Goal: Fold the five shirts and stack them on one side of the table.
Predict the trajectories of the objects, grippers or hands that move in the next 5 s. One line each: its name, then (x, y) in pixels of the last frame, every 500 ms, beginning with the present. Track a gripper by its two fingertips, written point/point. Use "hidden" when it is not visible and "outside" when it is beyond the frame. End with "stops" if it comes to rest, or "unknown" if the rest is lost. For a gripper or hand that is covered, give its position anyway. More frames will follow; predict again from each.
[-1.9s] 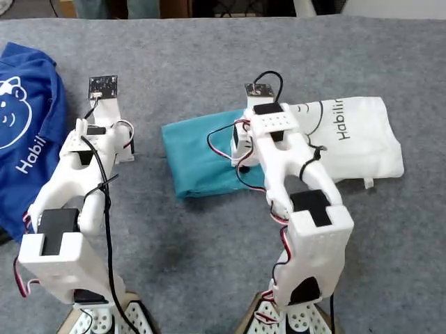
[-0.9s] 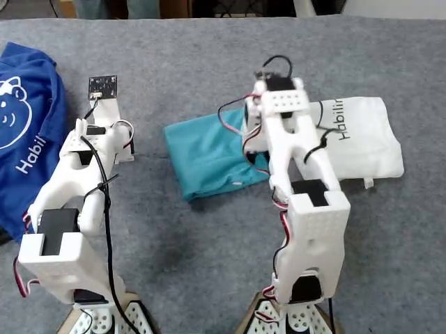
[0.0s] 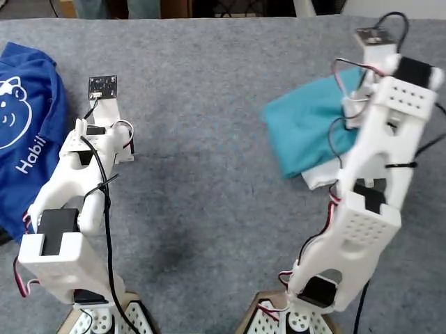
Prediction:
teal shirt: (321, 120) (338, 128) (344, 130) (345, 136) stops
blue shirt with white logo: (29, 136) (29, 136) (29, 136) (29, 136) (29, 136) (29, 136) (31, 136) (33, 136) (36, 136) (41, 136) (49, 137)
left gripper: (120, 159)/(110, 159) (120, 159)/(110, 159) (120, 159)/(110, 159) (120, 160)/(110, 160) (53, 156)/(42, 159) (41, 159)/(27, 164) (55, 151)/(44, 155) (72, 140)/(63, 143) (89, 129)/(83, 130) (104, 124)/(99, 125) (126, 99)/(121, 97)
right gripper: (358, 125)/(363, 127) (377, 134)/(382, 135) (382, 132)/(388, 134) (378, 134)/(392, 137) (374, 119)/(392, 123) (342, 119)/(360, 122) (333, 126)/(350, 129) (331, 133)/(346, 136) (329, 141)/(342, 143) stops

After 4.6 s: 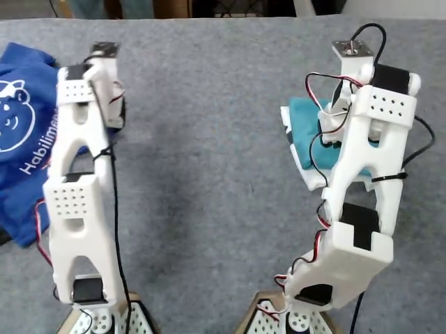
blue shirt with white logo: (42, 136) (50, 138) (69, 150) (89, 163) (108, 175) (108, 176) (109, 176) (109, 176) (110, 175) (111, 171) (129, 126)
left gripper: (107, 124)/(102, 124) (131, 93)/(126, 90) (102, 108)/(97, 106) (72, 124)/(68, 122) (43, 139)/(38, 138) (44, 140)/(39, 138) (46, 140)/(41, 139) (46, 141)/(41, 139) (46, 141)/(41, 139) (42, 132)/(37, 130) (10, 115)/(7, 116)
right gripper: (328, 143)/(341, 144) (328, 141)/(341, 143) (291, 147)/(304, 147) (254, 153)/(267, 151) (217, 159)/(229, 155) (202, 165)/(216, 159) (188, 170)/(203, 163) (184, 170)/(193, 166) (194, 166)/(200, 163) (218, 130)/(223, 128) (283, 25)/(291, 24)

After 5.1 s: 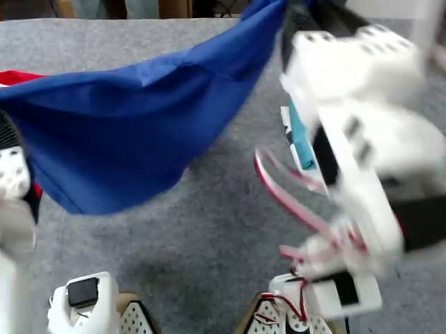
blue shirt with white logo: (134, 115) (201, 182) (222, 199) (224, 210) (192, 154) (183, 132) (182, 124) (179, 131) (176, 141) (176, 144) (176, 148)
left gripper: (3, 111)/(0, 113) (0, 170)/(0, 177) (0, 248)/(0, 256) (1, 229)/(0, 234) (42, 112)/(37, 113) (60, 79)/(55, 79) (71, 71)/(66, 70) (71, 96)/(66, 95) (69, 128)/(64, 129) (73, 157)/(68, 157) (75, 173)/(70, 173)
right gripper: (298, 1)/(307, 0) (380, 17)/(400, 14) (432, 93)/(438, 91) (440, 88)/(445, 86) (333, 19)/(340, 18) (290, 11)/(297, 10) (270, 20)/(277, 20) (263, 45)/(269, 44) (259, 72)/(266, 72) (268, 115)/(274, 113) (269, 157)/(275, 156)

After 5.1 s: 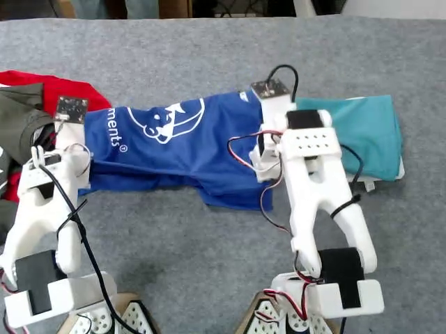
red shirt: (53, 125) (53, 125) (53, 125) (53, 125) (53, 125) (53, 125) (50, 128) (36, 145) (21, 161) (11, 168) (15, 139)
left gripper: (75, 175)/(70, 175) (75, 177)/(70, 177) (75, 179)/(70, 179) (79, 187)/(70, 185) (86, 188)/(64, 181) (78, 147)/(55, 148) (71, 115)/(47, 121) outside outside outside (6, 159)/(0, 166)
right gripper: (268, 166)/(275, 164) (270, 171)/(277, 170) (272, 177)/(279, 175) (263, 181)/(274, 178) (259, 171)/(277, 167) (258, 161)/(276, 157) (256, 153)/(274, 149) (256, 152)/(274, 148) (256, 151)/(274, 147) (256, 143)/(273, 138) (252, 104)/(272, 99)

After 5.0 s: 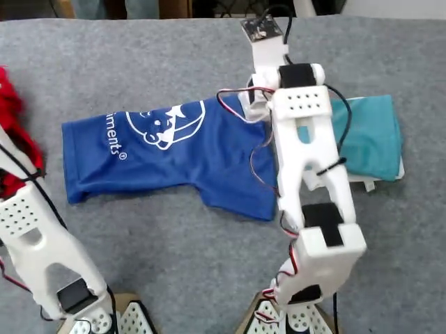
red shirt: (15, 139) (25, 125) (29, 121) stops
left gripper: (6, 159)/(0, 166) (23, 133)/(8, 143) (51, 122)/(33, 130) (70, 132)/(53, 137) (72, 130)/(59, 134) (74, 128)/(66, 132) (72, 129)/(67, 132) (75, 121)/(63, 125) (83, 116)/(63, 120) (74, 141)/(57, 142) (83, 182)/(75, 182)
right gripper: (252, 104)/(272, 99) (245, 96)/(266, 92) (247, 96)/(267, 93) (249, 100)/(266, 97) (251, 103)/(264, 101) (253, 106)/(261, 105) (254, 109)/(260, 107) (251, 107)/(262, 104) (249, 101)/(267, 97) (251, 94)/(270, 90) (255, 142)/(272, 139)

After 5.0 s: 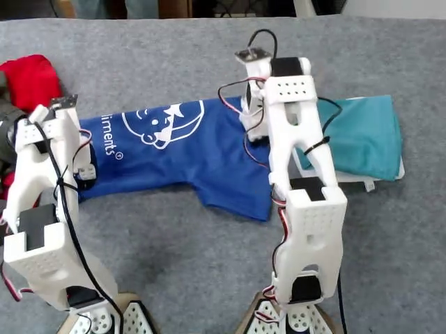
left gripper: (83, 182)/(75, 182) (77, 189)/(71, 189) (76, 184)/(68, 185) (76, 176)/(67, 176) (82, 150)/(76, 150) (82, 140)/(76, 140) (82, 135)/(70, 136) (78, 149)/(65, 150) (59, 155)/(46, 158) (55, 172)/(42, 177) (54, 180)/(42, 184)
right gripper: (255, 142)/(272, 139) (259, 155)/(266, 154) (266, 148)/(276, 147) (269, 141)/(280, 140) (260, 133)/(267, 131) (268, 123)/(275, 122) (273, 113)/(287, 111) (267, 118)/(283, 115) (250, 173)/(263, 164) (240, 213)/(250, 199) (236, 220)/(245, 205)

